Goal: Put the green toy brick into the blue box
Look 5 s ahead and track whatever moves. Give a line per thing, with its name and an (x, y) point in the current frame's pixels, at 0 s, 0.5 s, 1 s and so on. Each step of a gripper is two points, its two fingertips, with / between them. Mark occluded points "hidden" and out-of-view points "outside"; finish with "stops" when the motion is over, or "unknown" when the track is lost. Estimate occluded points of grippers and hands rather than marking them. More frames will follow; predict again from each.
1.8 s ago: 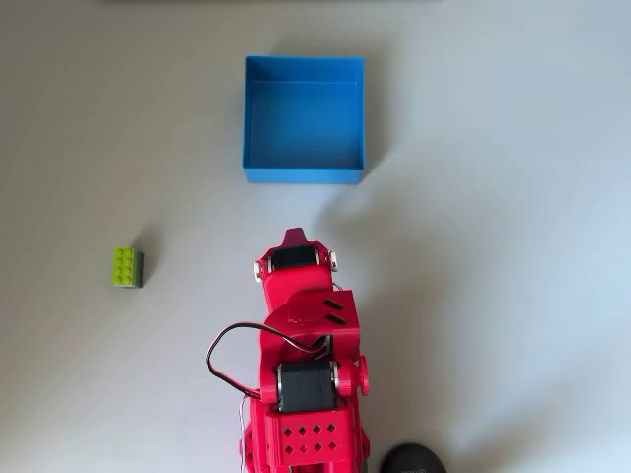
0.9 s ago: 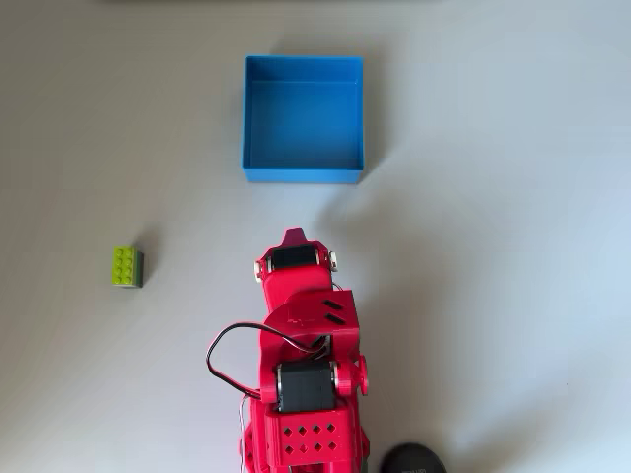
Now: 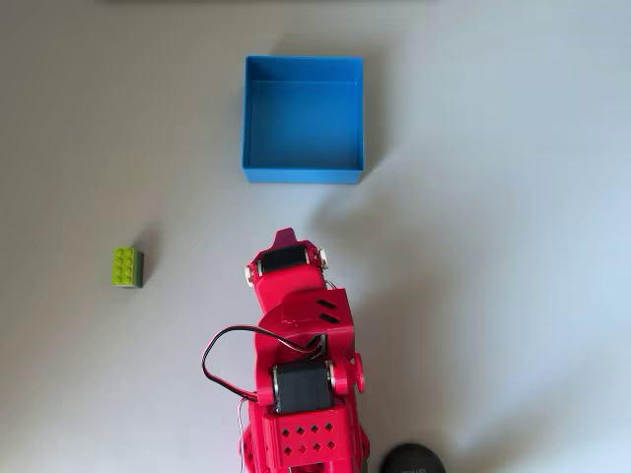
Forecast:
red robot gripper: (284, 230)/(286, 239) (294, 230)/(294, 239) (280, 228)/(283, 238) (255, 221)/(259, 229) (195, 214)/(207, 226) (136, 220)/(161, 237) (110, 231)/(143, 251) (101, 242)/(136, 264) (100, 248)/(136, 272) (108, 253)/(143, 277) (114, 257)/(144, 279)

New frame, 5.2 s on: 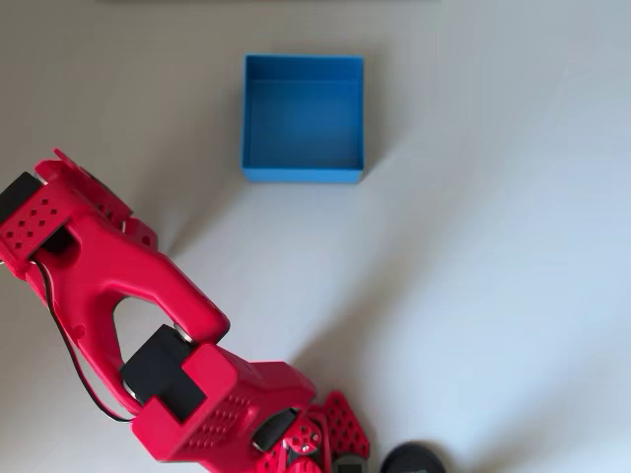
red robot gripper: (115, 258)/(143, 279) (118, 259)/(137, 276) (92, 226)/(110, 244) (107, 169)/(122, 188) (188, 122)/(197, 145) (244, 124)/(248, 146) (299, 125)/(300, 148) (298, 118)/(304, 153) (279, 97)/(286, 133) (269, 60)/(275, 91) (274, 149)/(278, 166)

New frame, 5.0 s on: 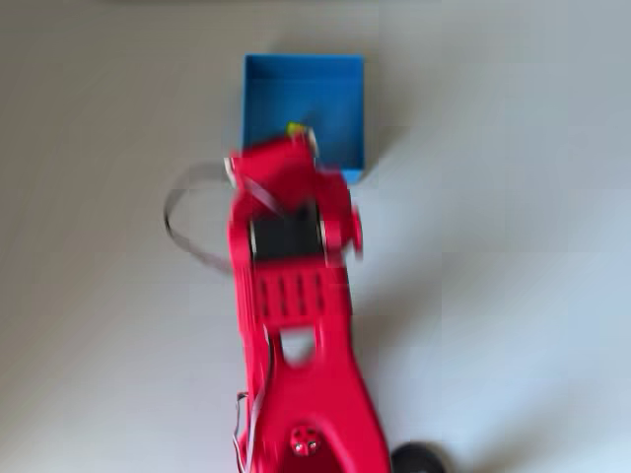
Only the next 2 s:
red robot gripper: (274, 149)/(278, 166) (291, 216)/(293, 228) (293, 227)/(294, 237) stops

